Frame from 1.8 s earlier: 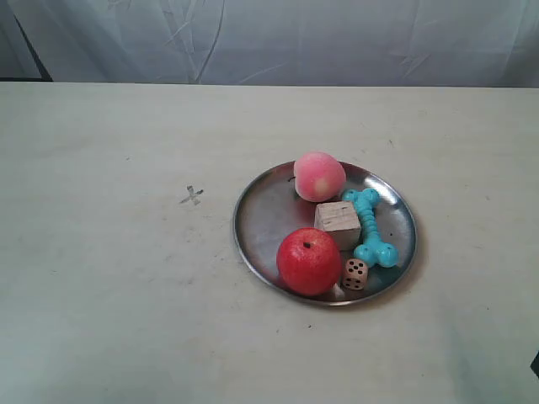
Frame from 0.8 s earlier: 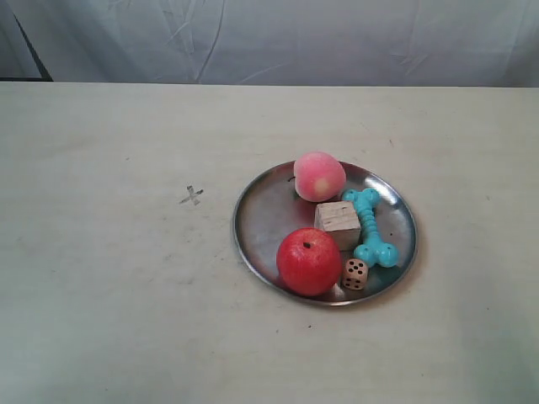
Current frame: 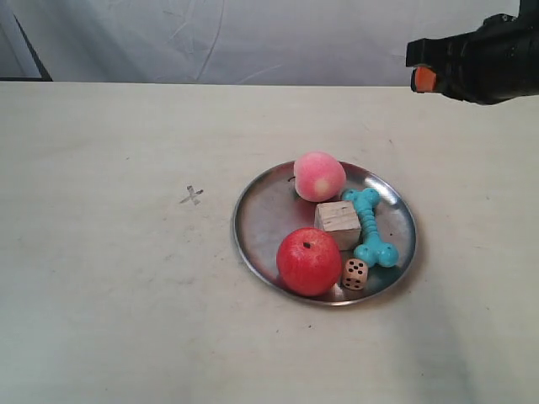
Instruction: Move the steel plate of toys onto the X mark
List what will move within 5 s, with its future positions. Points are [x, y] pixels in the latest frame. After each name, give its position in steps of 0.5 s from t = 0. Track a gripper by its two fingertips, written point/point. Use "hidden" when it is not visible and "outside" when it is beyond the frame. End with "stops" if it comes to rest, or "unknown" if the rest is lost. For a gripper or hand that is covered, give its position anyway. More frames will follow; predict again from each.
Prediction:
round steel plate of toys: [325, 232] [325, 232] [325, 232] [325, 232] [325, 232] [325, 232] [323, 232] [314, 229] [308, 228] [309, 232] [306, 246]
robot's left gripper: outside outside [42, 76]/[42, 76] [192, 111]/[192, 111] [234, 168]/[252, 165] [241, 192]/[259, 190] [242, 202]/[261, 202] [239, 205]/[258, 205] [241, 209]/[254, 209] [242, 214]/[250, 213] [234, 224]/[244, 225]
robot's right gripper: [417, 83]/[417, 83] [451, 174]/[451, 174] [433, 212]/[480, 225] [434, 226]/[478, 247] [418, 244]/[459, 266] [406, 245]/[444, 267] [381, 242]/[416, 267] [365, 240]/[401, 262] [386, 252]/[391, 255] [386, 254]/[390, 256] [386, 279]/[390, 281]

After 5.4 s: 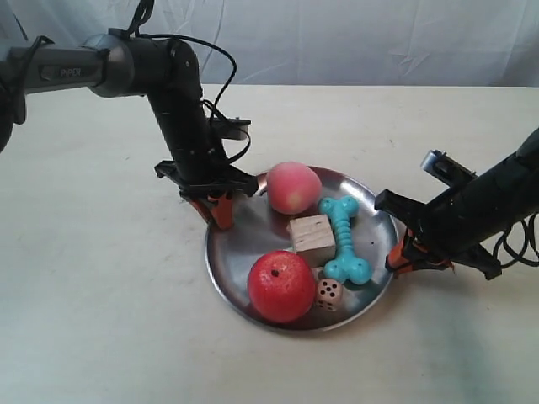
round steel plate of toys: [302, 249] [270, 196] [201, 191] [202, 197] [203, 202] stops
robot's left gripper: [221, 225]/[232, 228] [186, 179]/[196, 180] [120, 185]/[130, 186] [123, 200]/[132, 200] [96, 199]/[129, 201] [62, 145]/[84, 145] [39, 126]/[39, 126] [23, 211]/[24, 211] [22, 213]/[23, 213] [22, 207]/[22, 207] [21, 207]/[22, 207]
robot's right gripper: [385, 266]/[388, 267] [359, 216]/[361, 217] [283, 186]/[285, 187] [276, 198]/[291, 204] [269, 193]/[295, 204] [311, 139]/[329, 140] [385, 142]/[385, 142] [439, 200]/[439, 199] [441, 201]/[442, 201] outside outside

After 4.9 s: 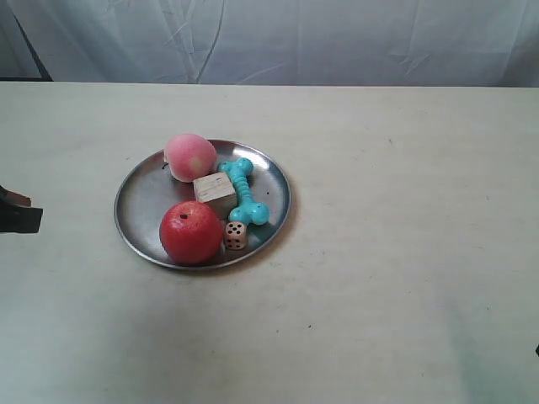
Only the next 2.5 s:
robot's left gripper: [21, 207]/[22, 207] [13, 203]/[13, 203] outside outside outside outside

